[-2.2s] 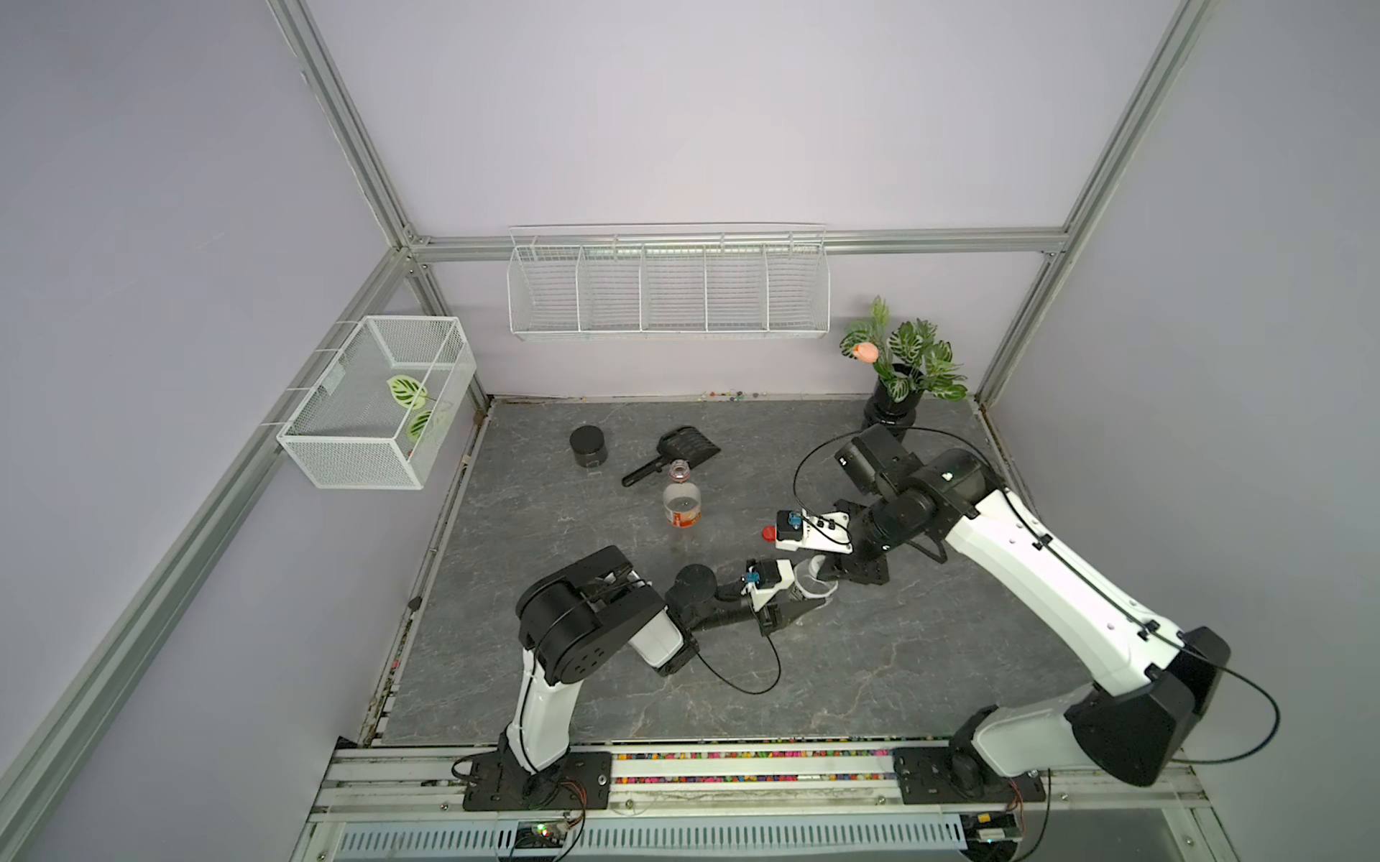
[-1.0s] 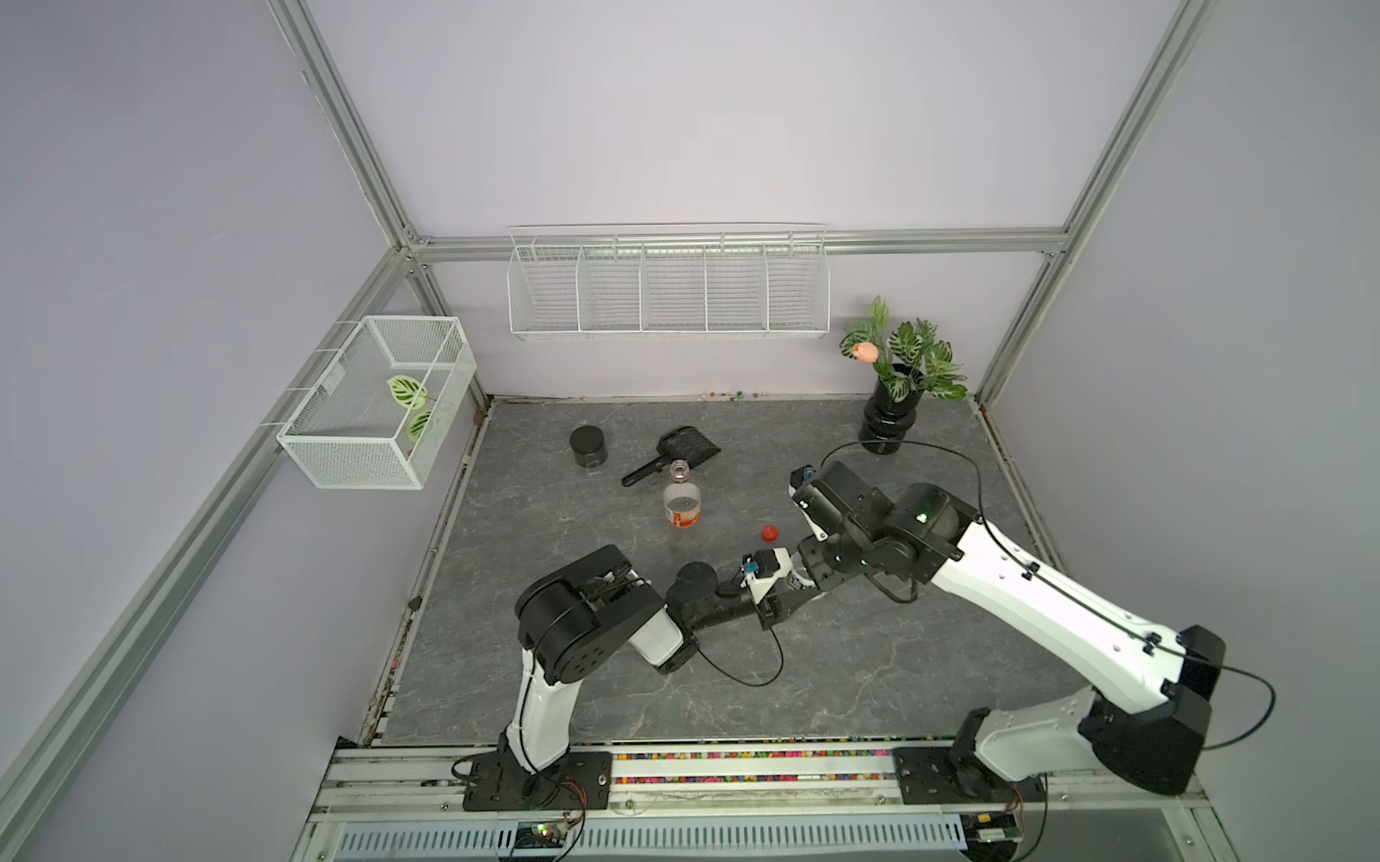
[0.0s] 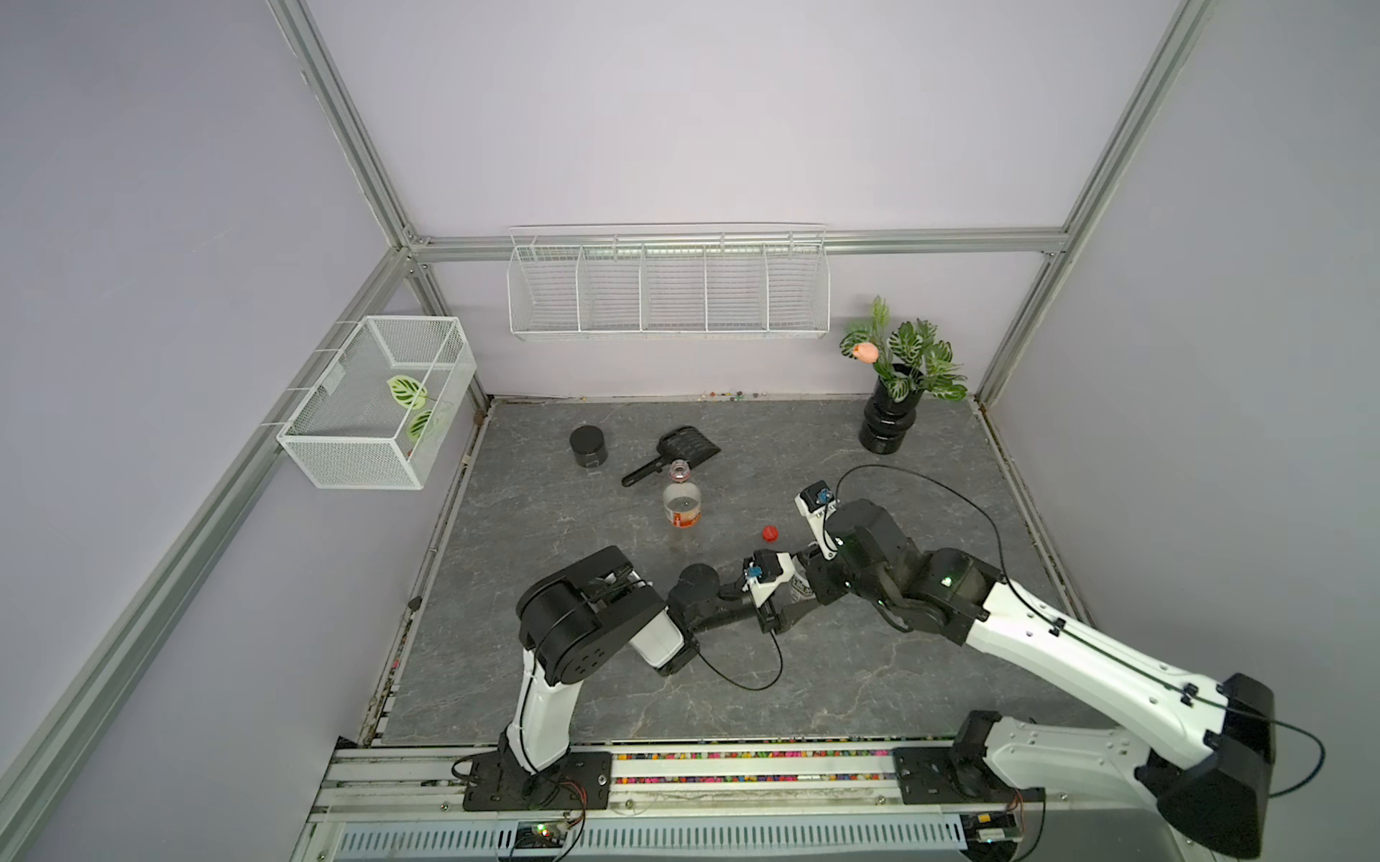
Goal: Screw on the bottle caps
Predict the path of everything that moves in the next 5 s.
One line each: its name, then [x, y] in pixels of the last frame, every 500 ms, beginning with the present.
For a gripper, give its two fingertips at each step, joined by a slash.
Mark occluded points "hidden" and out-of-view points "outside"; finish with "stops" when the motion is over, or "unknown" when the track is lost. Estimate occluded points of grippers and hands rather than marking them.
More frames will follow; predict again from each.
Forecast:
clear bottle with white cap: [802, 578] [832, 519] [825, 484] [815, 470] [802, 474] [826, 474] [833, 472] [834, 472] [837, 474] [832, 463] [832, 463]
robot's left gripper: [807, 559]/[824, 599] [780, 542]/[808, 600] [727, 537]/[769, 582] [696, 537]/[746, 570] [680, 535]/[733, 563] [676, 537]/[729, 563] [674, 540]/[727, 565] [672, 543]/[725, 568] stops
robot's right gripper: [799, 555]/[815, 546] [822, 494]/[839, 486] [828, 444]/[844, 440] [810, 447]/[825, 443] [794, 453]/[809, 447] [819, 453]/[835, 449] [831, 449]/[847, 446] [828, 453]/[853, 449] [827, 461]/[860, 455] [829, 458]/[864, 453] [825, 470]/[868, 462]

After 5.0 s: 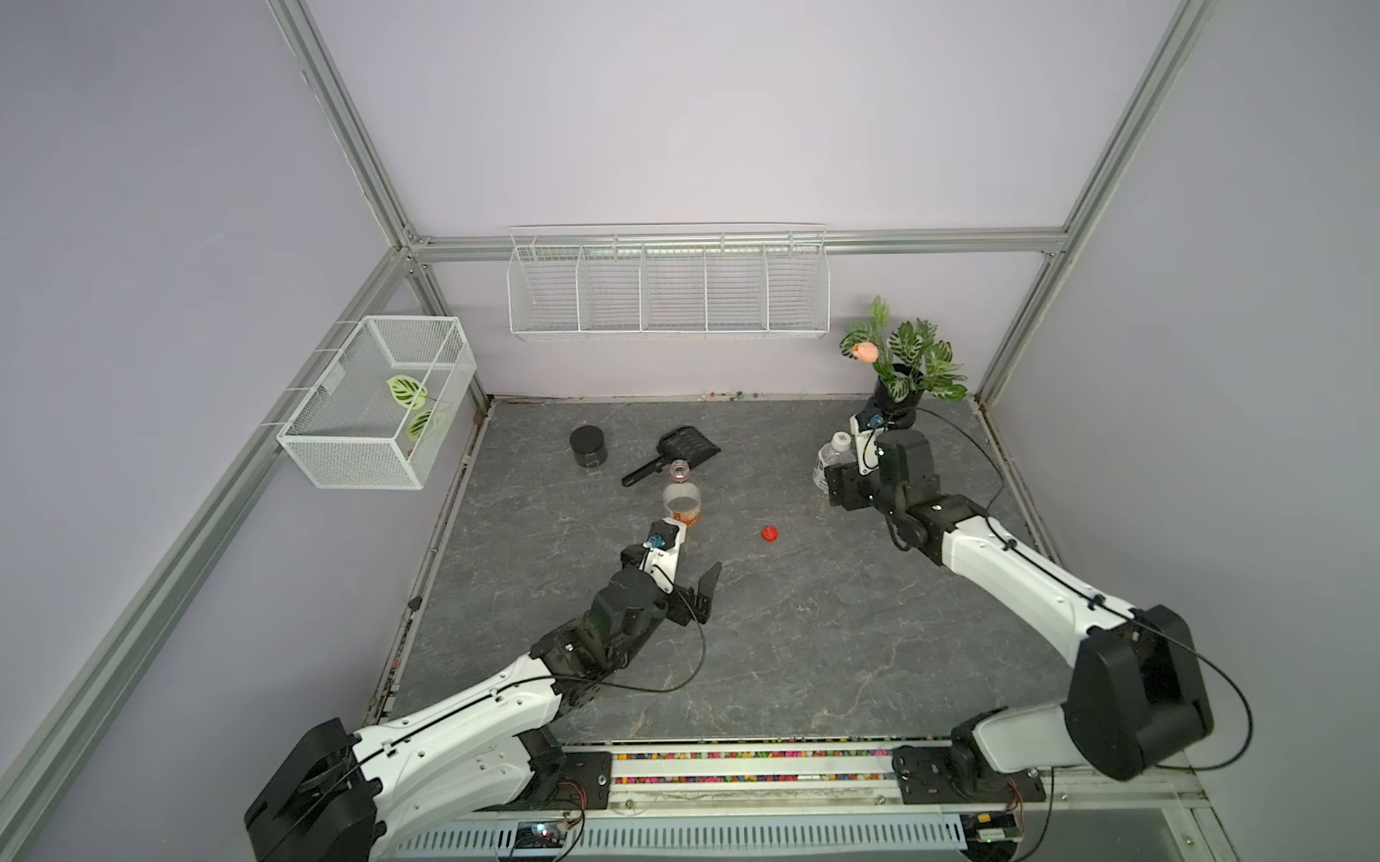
clear bottle with orange label: [681, 498] [681, 498] [681, 498] [683, 499] [698, 514] [743, 560] [749, 572] stops
robot's left gripper: [663, 541]/[716, 563] [605, 533]/[657, 537] [646, 488]/[687, 514] [669, 480]/[701, 507] [693, 483]/[711, 506] [762, 543]/[772, 574] [758, 545]/[770, 582] stops
robot's right gripper: [825, 470]/[868, 462] [874, 461]/[930, 459] [877, 473]/[933, 464] [881, 488]/[938, 475] [872, 492]/[925, 476] [832, 516]/[877, 487] [815, 531]/[858, 499] [785, 528]/[811, 504] [758, 524]/[781, 510] [760, 539]/[781, 531] [762, 534]/[775, 530]

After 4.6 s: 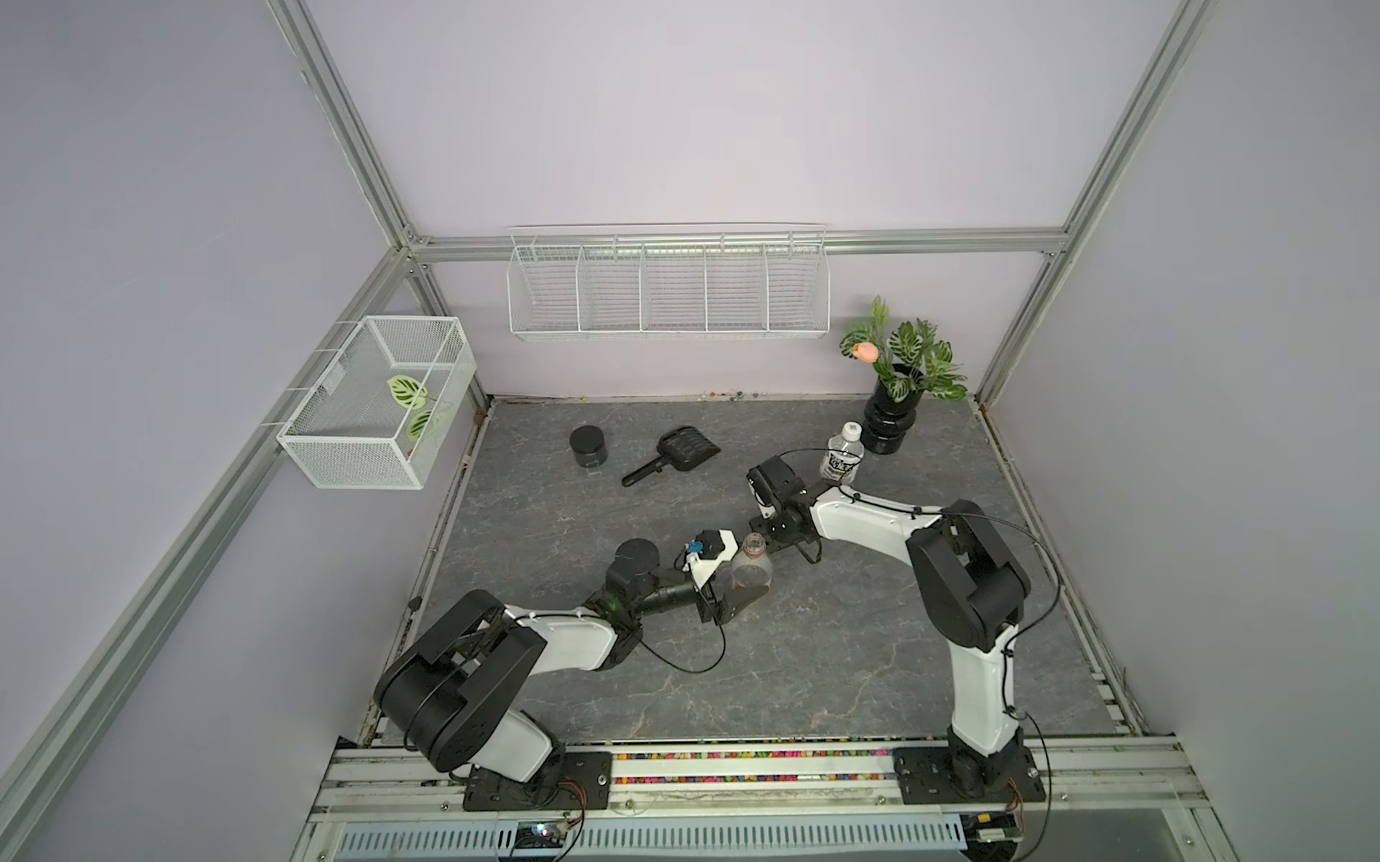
robot's right gripper: [760, 539]/[780, 531] [767, 538]/[780, 533] [806, 587]/[819, 581] [821, 610]/[836, 603] [832, 637]/[854, 628] [832, 634]/[853, 627] [833, 634]/[850, 629] [832, 607]/[847, 602] [827, 558]/[842, 551] [783, 543]/[798, 534] [762, 540]/[775, 529]

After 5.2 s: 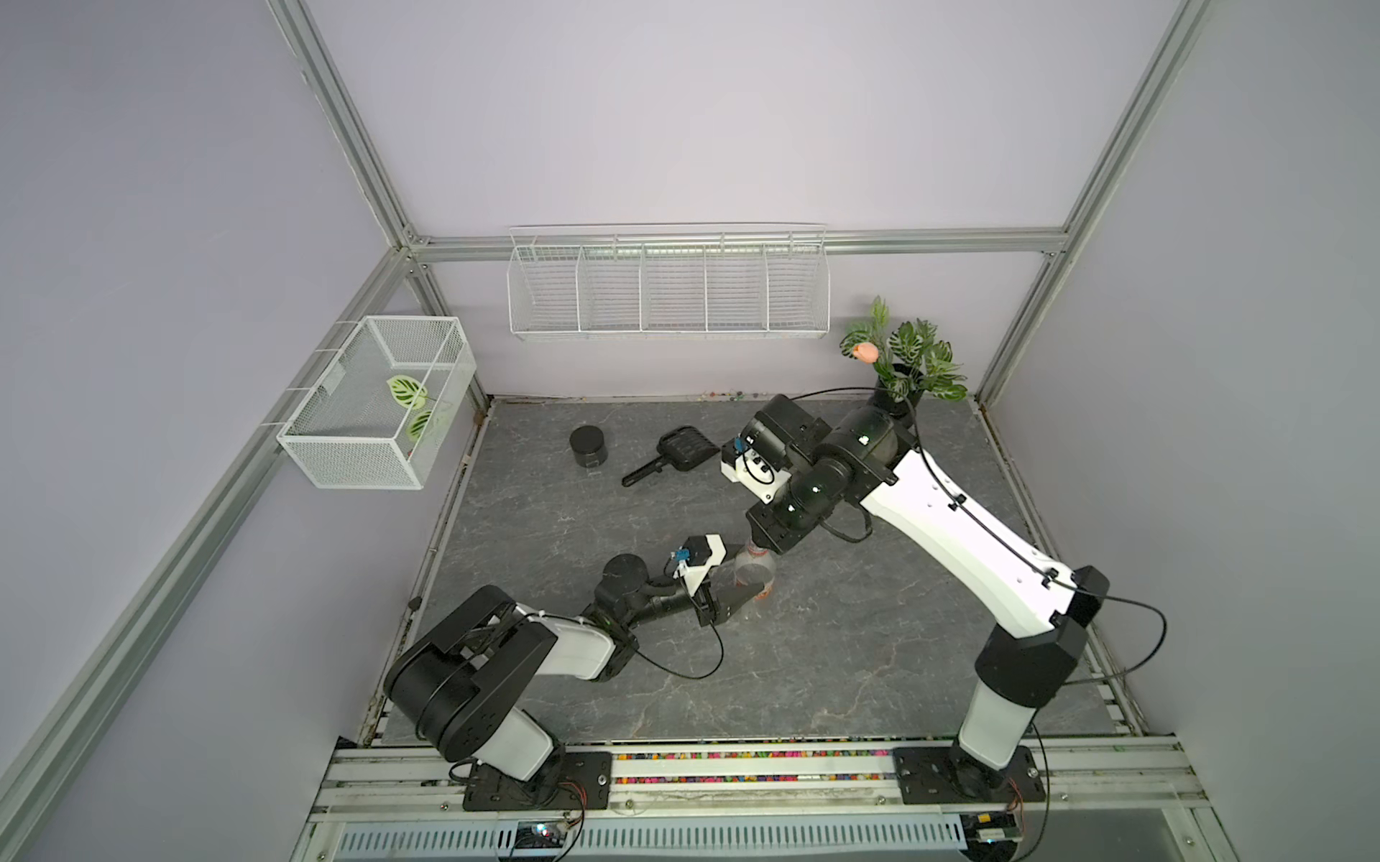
robot's right gripper: [758, 542]/[771, 531] [758, 548]/[771, 536] [765, 550]/[778, 537] [766, 547]/[779, 534] [766, 547]/[780, 533] [768, 550]/[784, 535] [765, 554]/[783, 537] [771, 554]/[789, 539] [770, 558]/[788, 542] [771, 541]/[792, 524] [773, 525]/[798, 510]

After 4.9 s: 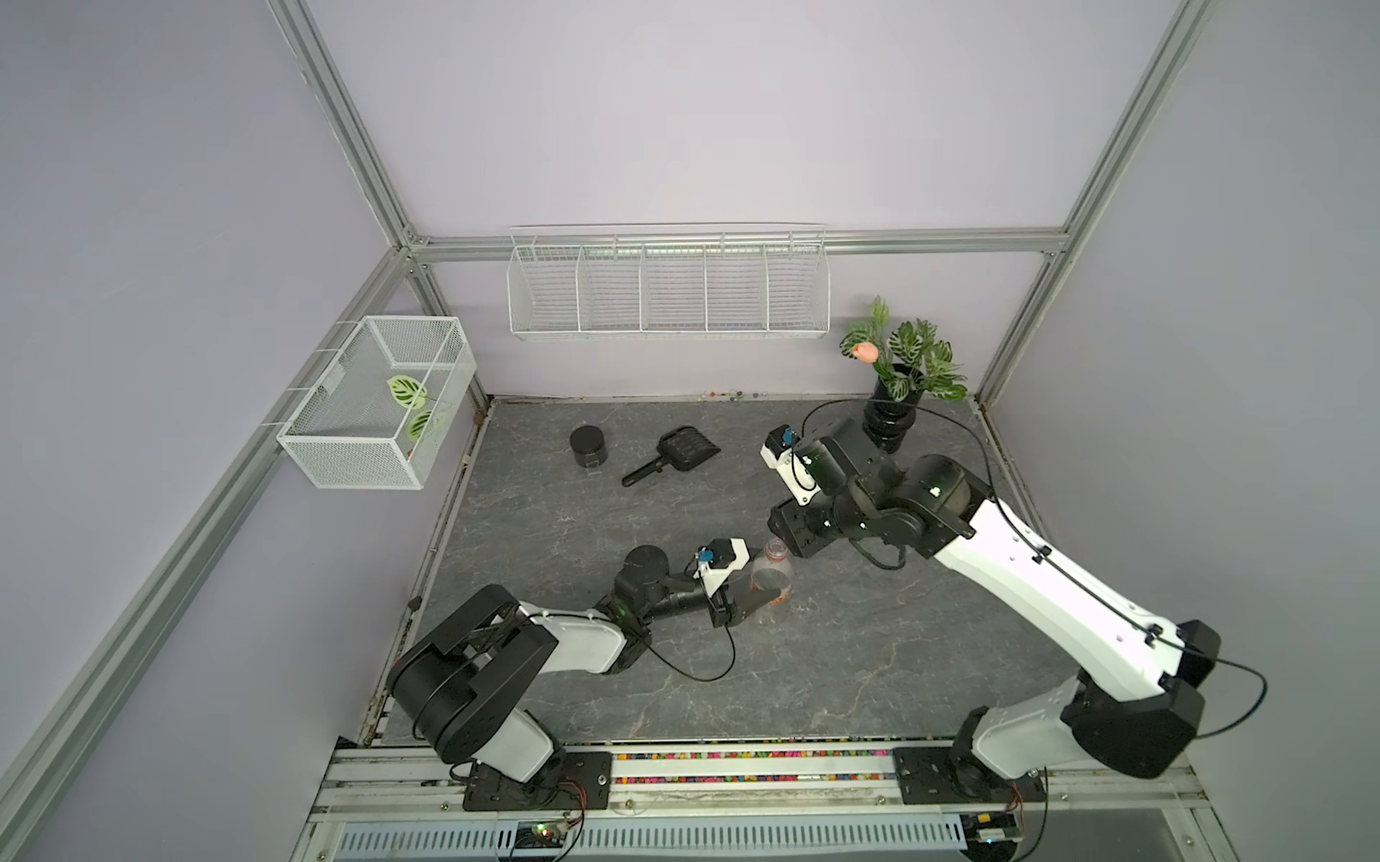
clear bottle with orange label: [770, 575] [766, 570] [742, 558] [667, 537] [593, 515] [575, 506] [605, 503] [592, 501] [603, 505] [666, 528] [734, 561]
robot's left gripper: [765, 554]/[778, 591] [761, 549]/[776, 585] [731, 538]/[752, 571] [613, 502]/[648, 515] [543, 509]/[580, 505] [550, 508]/[585, 505] [594, 498]/[627, 505] [571, 500]/[607, 504] [581, 502]/[616, 508] [660, 510]/[687, 531] [731, 542]/[750, 572]
robot's right gripper: [771, 526]/[795, 510] [783, 521]/[809, 505] [773, 504]/[800, 488] [702, 546]/[725, 530] [659, 583]/[679, 562] [667, 583]/[681, 569] [716, 597]/[733, 583] [667, 581]/[683, 565] [669, 576]/[679, 565] [749, 596]/[761, 589] [814, 628]/[830, 624]

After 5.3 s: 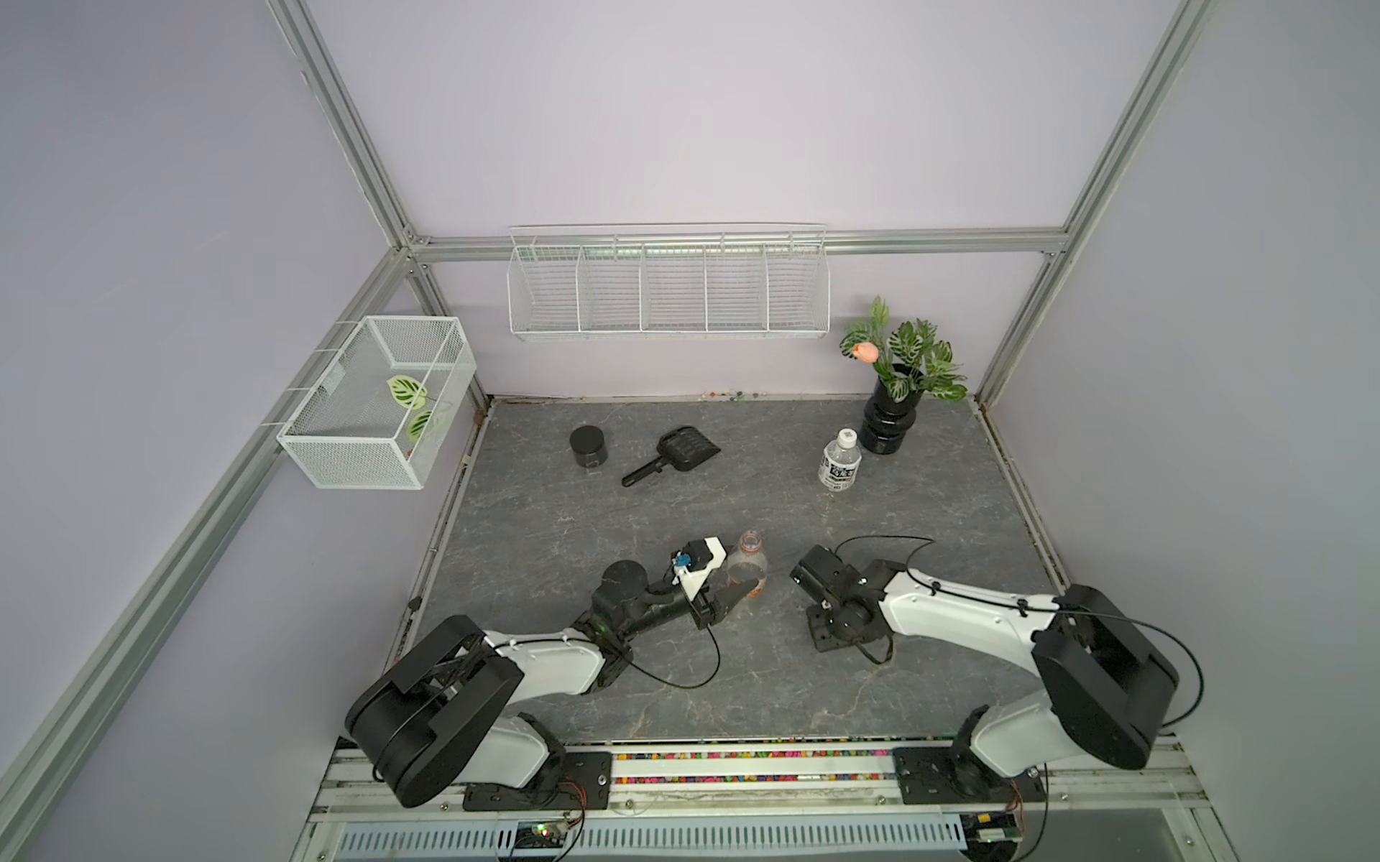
clear bottle with orange label: [744, 569] [746, 573] [748, 571] [748, 571] [751, 573] [765, 577] [785, 580] stops
red bottle cap: hidden [830, 629] [830, 626] [832, 626] [835, 624] [833, 584] [830, 566] [815, 565] [807, 562] stops
robot's left gripper: [738, 549]/[756, 580] [740, 551]/[758, 583] [741, 551]/[759, 582] [741, 551]/[759, 583] [742, 551]/[760, 584] [761, 555]/[775, 588] [790, 560]/[800, 596] stops
robot's right gripper: [820, 634]/[844, 630] [817, 622]/[841, 618] [818, 624]/[841, 622] [820, 626]/[840, 624] [825, 628]/[842, 626] [830, 570]/[847, 566] [818, 557]/[835, 552] [809, 558]/[827, 551] [805, 557]/[823, 550] stops

